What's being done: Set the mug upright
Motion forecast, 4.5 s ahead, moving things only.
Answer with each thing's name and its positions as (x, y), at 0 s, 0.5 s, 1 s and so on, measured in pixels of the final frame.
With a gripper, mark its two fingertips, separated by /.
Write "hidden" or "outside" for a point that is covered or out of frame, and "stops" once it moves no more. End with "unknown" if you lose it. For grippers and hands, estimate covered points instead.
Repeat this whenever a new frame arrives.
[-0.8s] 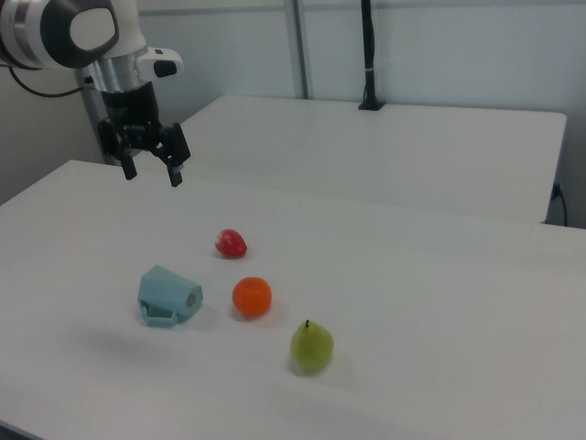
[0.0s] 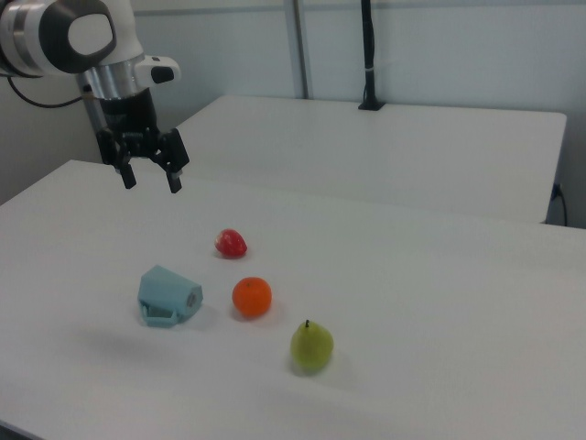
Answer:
light blue mug: (169, 296) (169, 296) (169, 296) (169, 296) (171, 297) (170, 290) (163, 271) (158, 257) (154, 265) (150, 272)
black robot gripper: (130, 187)/(175, 192) (123, 216)/(159, 210) (116, 245)/(143, 229) (129, 273)/(149, 253) (154, 288)/(168, 275) (168, 282)/(178, 277) (168, 266)/(176, 262) (166, 255)/(174, 253) (160, 261)/(174, 260) (154, 266)/(175, 266)

